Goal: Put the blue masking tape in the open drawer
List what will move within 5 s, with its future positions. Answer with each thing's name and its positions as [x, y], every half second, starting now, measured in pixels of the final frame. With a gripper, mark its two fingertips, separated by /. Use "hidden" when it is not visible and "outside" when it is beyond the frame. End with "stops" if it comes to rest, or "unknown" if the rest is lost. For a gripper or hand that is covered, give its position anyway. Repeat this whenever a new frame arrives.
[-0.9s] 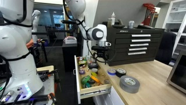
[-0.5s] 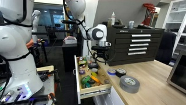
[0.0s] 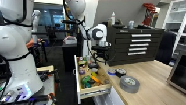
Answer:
blue masking tape roll: [112, 72] [112, 72] [112, 72] [112, 72] [112, 72] [112, 72] [112, 72] [112, 72] [111, 71] [107, 71] [99, 73]
black robot gripper: [96, 63]/[105, 64] [96, 63]/[105, 64] [96, 64]/[106, 66] [97, 66]/[107, 67] [98, 67]/[108, 69] [102, 69]/[111, 70] [105, 70]/[112, 71] [107, 71]/[111, 72] [107, 70]/[109, 71] [104, 70]/[105, 71] [95, 71]/[96, 72]

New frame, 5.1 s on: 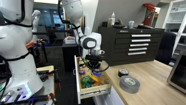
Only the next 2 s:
blue masking tape roll: [97, 73] [95, 75] [93, 78] [92, 80] [92, 81]
black robot gripper: [93, 72]/[94, 72] [91, 74]/[92, 74] [89, 76]/[90, 76] [89, 76]/[92, 77] [91, 75]/[97, 76]

